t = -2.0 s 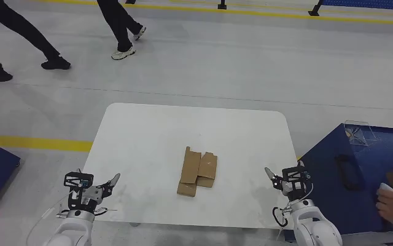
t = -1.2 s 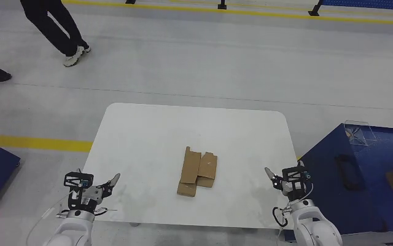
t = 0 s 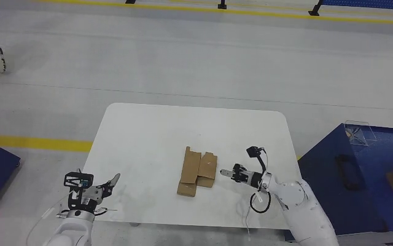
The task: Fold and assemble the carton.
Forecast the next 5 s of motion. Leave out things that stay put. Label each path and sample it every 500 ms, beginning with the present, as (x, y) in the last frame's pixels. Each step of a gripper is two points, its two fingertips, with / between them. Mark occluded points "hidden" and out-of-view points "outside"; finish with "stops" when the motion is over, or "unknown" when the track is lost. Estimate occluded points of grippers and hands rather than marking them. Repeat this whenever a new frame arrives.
brown cardboard carton: (197, 171) (197, 171) (194, 171) (191, 169) (191, 162) (198, 151) (204, 140) (203, 142) (212, 137) (227, 124) (228, 124)
robot's right gripper: (221, 172)/(233, 169) (209, 170)/(219, 174) (204, 168)/(213, 173) (201, 164)/(206, 167) (201, 147)/(201, 147) (226, 143)/(226, 143) (223, 144)/(223, 143) (223, 144)/(223, 143) (239, 149)/(239, 149) (237, 122)/(236, 123) (233, 125)/(233, 126)

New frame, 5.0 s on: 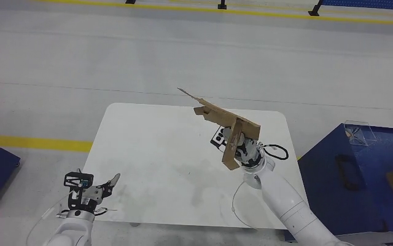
brown cardboard carton: (228, 124) (243, 98) (226, 101) (279, 94) (244, 139) (238, 141) (266, 121) (293, 102) (243, 124) (222, 162) (304, 122)
robot's right gripper: (233, 125)/(233, 126) (244, 114)/(244, 114) (225, 122)/(225, 123) (277, 106)/(277, 107) (268, 136)/(268, 136) (262, 141)/(262, 141) (322, 115)/(321, 115) (326, 120)/(326, 119) (279, 146)/(279, 145) (244, 173)/(245, 173) (328, 148)/(328, 147)

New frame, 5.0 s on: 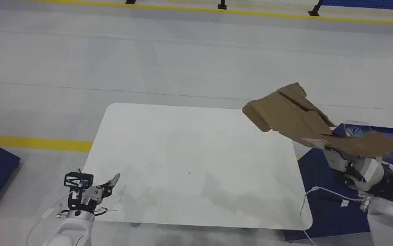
brown cardboard carton: (304, 122) (265, 117) (248, 143) (302, 131) (231, 140) (238, 119) (223, 142) (208, 164) (193, 183) (185, 190) (190, 177)
robot's left gripper: (81, 169)/(121, 174) (81, 169)/(121, 174) (81, 169)/(121, 174) (81, 169)/(121, 174) (81, 169)/(121, 174) (81, 169)/(121, 174) (81, 169)/(121, 174) (89, 165)/(128, 171) (150, 183)/(143, 166) (165, 194)/(161, 179) (170, 191)/(170, 191)
robot's right gripper: (328, 148)/(328, 147) (280, 139)/(279, 138) (263, 153)/(262, 153) (315, 132)/(314, 132) (234, 157)/(234, 157) (238, 139)/(237, 139) (242, 154)/(242, 154) (231, 156)/(231, 157) (209, 180)/(208, 180) (202, 188)/(201, 188) (202, 187)/(201, 187)

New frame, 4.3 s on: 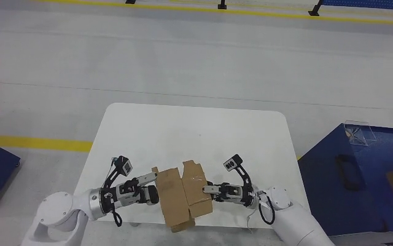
brown cardboard carton: (184, 195) (188, 182) (193, 169) (197, 156) (197, 155) (198, 158) (201, 179) (187, 199) (192, 198) stops
robot's left gripper: (160, 193)/(156, 174) (169, 190)/(169, 187) (165, 171)/(165, 171) (184, 159)/(184, 159) (190, 163)/(190, 163) (178, 154)/(162, 150) (162, 144)/(140, 132) (180, 162)/(164, 148) (185, 170)/(170, 151) (182, 178)/(170, 161) (182, 177)/(169, 161)
robot's right gripper: (202, 189)/(202, 189) (202, 187)/(202, 187) (222, 172)/(207, 176) (224, 183)/(217, 165) (209, 174)/(205, 169) (218, 165)/(217, 165) (212, 188)/(212, 188) (210, 207)/(210, 207) stops

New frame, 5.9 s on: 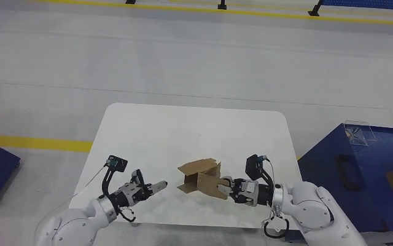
brown cardboard carton: (201, 178) (188, 184) (179, 181) (171, 179) (175, 178) (182, 177) (190, 176) (189, 174) (187, 172) (191, 178) (194, 184)
robot's left gripper: (144, 173)/(167, 183) (154, 178)/(182, 189) (172, 179)/(177, 181) (168, 175)/(169, 175) (174, 183)/(174, 183) (189, 182)/(189, 181) (196, 187)/(196, 187) (194, 184)/(194, 184) (193, 180)/(193, 180) (194, 181)/(194, 181) (200, 195)/(200, 195)
robot's right gripper: (216, 186)/(216, 186) (206, 191)/(207, 191) (199, 192)/(199, 192) (215, 184)/(223, 165) (227, 177)/(247, 148) (232, 172)/(253, 149) (218, 174)/(240, 150) (202, 188)/(223, 163) (210, 184)/(230, 156) (210, 182)/(231, 157) (209, 174)/(232, 153)

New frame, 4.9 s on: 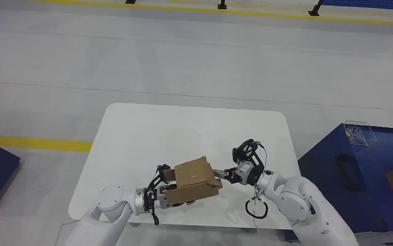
brown cardboard carton: (193, 182) (197, 189) (195, 183) (196, 185) (196, 187) (193, 183) (188, 174) (186, 173) (187, 176) (193, 179) (190, 177)
robot's left gripper: (198, 191)/(198, 191) (201, 196)/(201, 196) (201, 195)/(201, 194) (202, 197)/(202, 196) (202, 198)/(202, 198) (202, 194)/(202, 194) (193, 181)/(193, 180) (194, 182)/(194, 182) (195, 183)/(195, 183) (199, 186)/(199, 186) (197, 182)/(197, 182)
robot's right gripper: (211, 173)/(233, 152) (209, 172)/(232, 152) (219, 171)/(241, 150) (207, 180)/(229, 158) (206, 185)/(227, 160) (208, 181)/(228, 158) (215, 177)/(237, 157) (204, 175)/(226, 154) (203, 173)/(228, 152) (202, 159)/(233, 139) (194, 170)/(224, 146)

